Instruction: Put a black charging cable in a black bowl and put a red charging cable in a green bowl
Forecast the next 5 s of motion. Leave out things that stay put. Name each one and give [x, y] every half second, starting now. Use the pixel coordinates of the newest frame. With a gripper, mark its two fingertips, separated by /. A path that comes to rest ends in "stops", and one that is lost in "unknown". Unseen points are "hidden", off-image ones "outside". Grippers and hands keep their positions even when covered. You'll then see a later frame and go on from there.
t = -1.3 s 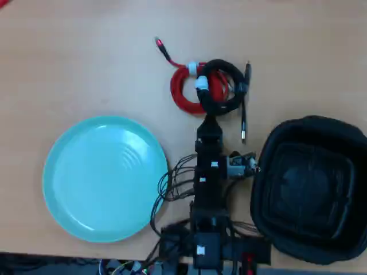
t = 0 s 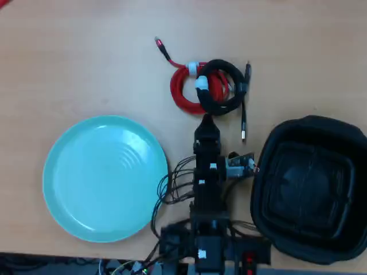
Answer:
black robot gripper: [208, 114]/[208, 116] [207, 114]/[207, 116] [207, 113]/[207, 116] [207, 113]/[207, 115] [201, 131]/[202, 136] [200, 111]/[200, 119] [203, 92]/[202, 108] [202, 82]/[200, 106] [199, 86]/[200, 110] [204, 91]/[203, 111] [207, 95]/[205, 109]

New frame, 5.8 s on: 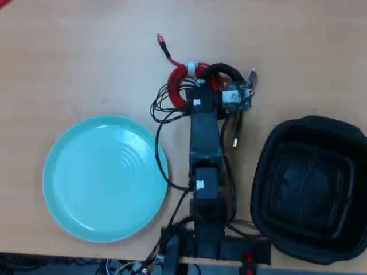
black coiled charging cable: [224, 93] [229, 96] [240, 111] [245, 99] [250, 88] [272, 116] [300, 154] [313, 177] [306, 176] [300, 175] [295, 176]
black bowl: [313, 190] [313, 190] [321, 188] [321, 188] [321, 188] [320, 187] [319, 186] [316, 185] [311, 184] [309, 181] [307, 180]
black robot gripper: [209, 100]/[207, 108] [211, 98]/[209, 108] [225, 116]/[221, 124] [231, 107]/[227, 116] [237, 98]/[234, 107] [259, 125]/[254, 132] [284, 161]/[278, 166] [297, 183]/[291, 186] [295, 182]/[284, 187] [298, 178]/[279, 187] [304, 174]/[281, 186]

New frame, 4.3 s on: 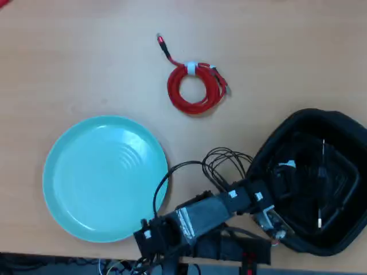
black coiled charging cable: [302, 175] [297, 176] [292, 176] [288, 177] stops
red coiled charging cable: [194, 87] [194, 87] [194, 87] [194, 87] [194, 87] [194, 87] [194, 87] [194, 85] [192, 82] [183, 77] [154, 84]
black robot gripper: [296, 179]/[278, 187] [301, 176]/[280, 186] [307, 172]/[282, 185] [296, 154]/[273, 169] [220, 73]/[217, 96] [194, 71]/[195, 100] [188, 83]/[190, 113] [187, 90]/[189, 112] [187, 95]/[188, 109] [183, 89]/[185, 99] [164, 81]/[166, 90]

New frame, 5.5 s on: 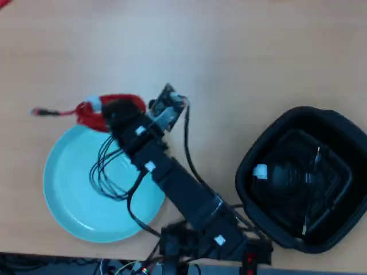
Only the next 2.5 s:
red coiled charging cable: [107, 113] [99, 155] [98, 169] [101, 165] [105, 163] [110, 163]
black robot gripper: [116, 107]/[121, 114] [101, 149]/[107, 153] [96, 165]/[104, 168] [100, 164]/[107, 168] [105, 164]/[113, 169] [110, 167]/[120, 171]

